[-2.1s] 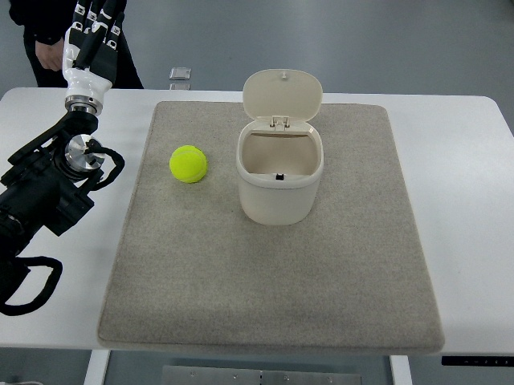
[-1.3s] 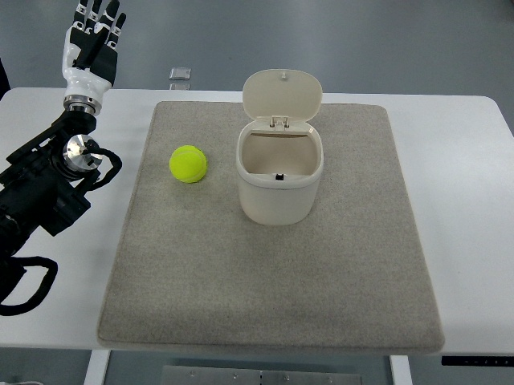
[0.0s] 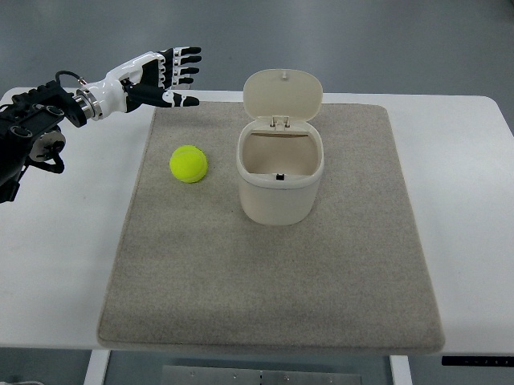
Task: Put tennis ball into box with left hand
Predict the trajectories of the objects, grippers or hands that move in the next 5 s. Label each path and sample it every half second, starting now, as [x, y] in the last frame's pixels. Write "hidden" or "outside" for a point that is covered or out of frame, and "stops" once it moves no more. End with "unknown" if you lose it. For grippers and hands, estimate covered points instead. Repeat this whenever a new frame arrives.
left robot hand: [198, 102] [176, 152] [173, 150] [173, 148] [169, 150] [165, 158] [160, 167] [164, 176] [167, 183] [171, 187] [176, 188]

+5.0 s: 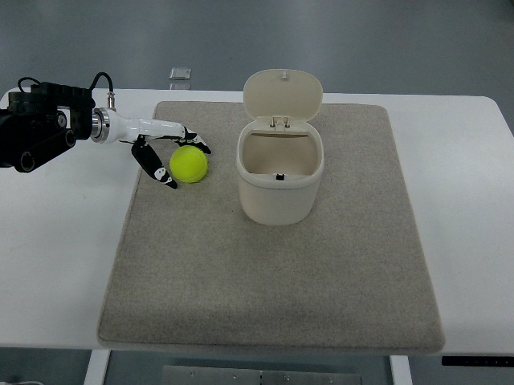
yellow tennis ball: [188, 164] [186, 165] [187, 158] [183, 120] [178, 75] [175, 78] [173, 93] [191, 113] [225, 118] [254, 122] [266, 121]
left robot hand: [176, 188] [178, 184] [180, 178] [181, 141] [183, 97] [180, 101] [175, 116] [192, 135] [225, 142] [254, 147] [268, 145]

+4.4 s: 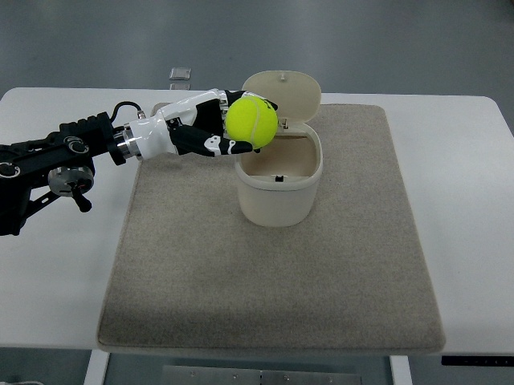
yellow tennis ball: [251, 123] [263, 122] [275, 120] [272, 119] [268, 118] [268, 115] [269, 114] [265, 117] [268, 180] [272, 176] [273, 175]
left robot hand: [251, 147] [265, 146] [279, 144] [275, 144] [271, 143] [271, 140] [272, 140] [269, 130] [271, 129] [279, 112] [266, 70]

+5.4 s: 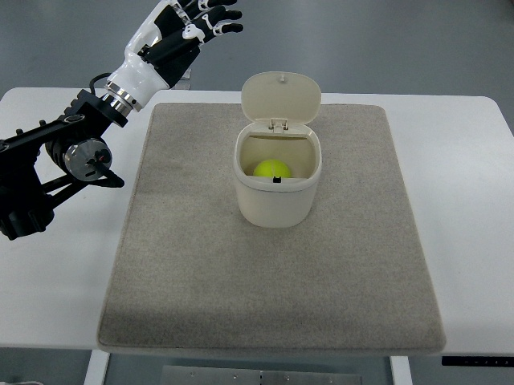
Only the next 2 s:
left robot hand: [224, 10] [191, 7] [159, 15] [138, 23] [132, 31]

